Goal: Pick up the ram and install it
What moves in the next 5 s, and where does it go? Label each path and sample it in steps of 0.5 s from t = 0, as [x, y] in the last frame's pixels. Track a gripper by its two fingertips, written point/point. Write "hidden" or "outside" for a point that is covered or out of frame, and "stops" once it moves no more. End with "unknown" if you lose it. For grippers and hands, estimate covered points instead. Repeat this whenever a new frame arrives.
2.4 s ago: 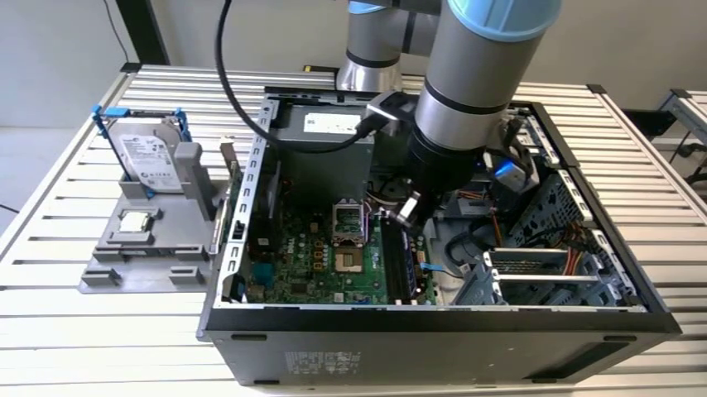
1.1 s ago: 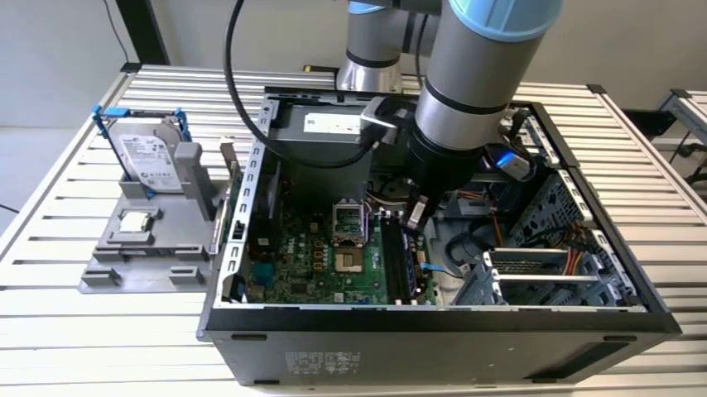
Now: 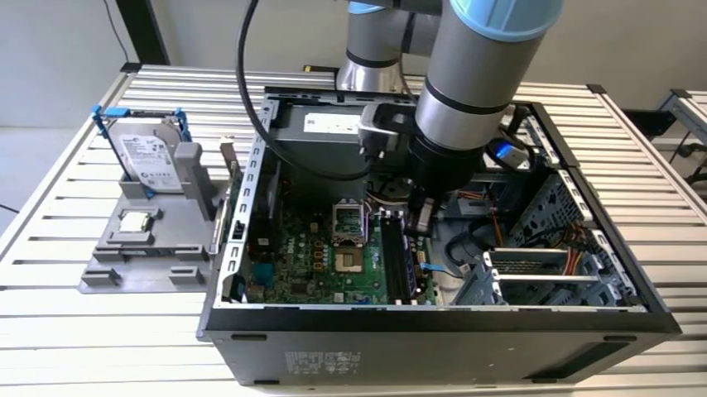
gripper: [412, 233]/[412, 233] [412, 233]/[412, 233] [412, 233]/[412, 233] [412, 233]/[412, 233] [412, 233]/[412, 233] [415, 234]/[415, 234] [414, 238]/[414, 238] [413, 239]/[413, 239] [413, 242]/[413, 242] [412, 246]/[412, 246] [411, 249]/[411, 249]

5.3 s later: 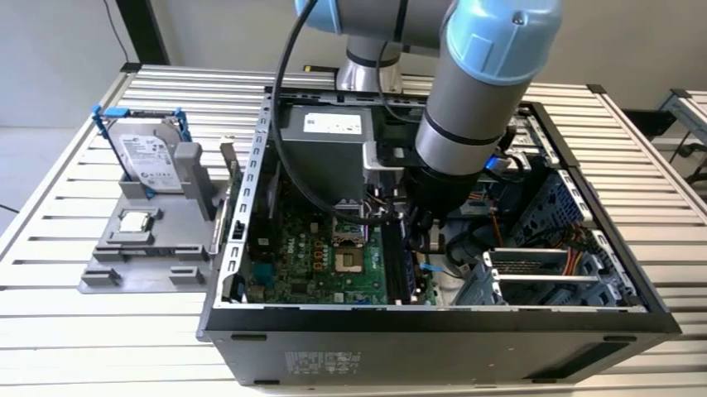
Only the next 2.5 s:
gripper: [411, 248]/[411, 248] [415, 239]/[415, 239] [418, 230]/[418, 230] [421, 221]/[421, 221] [425, 209]/[425, 209] [427, 204]/[427, 204]

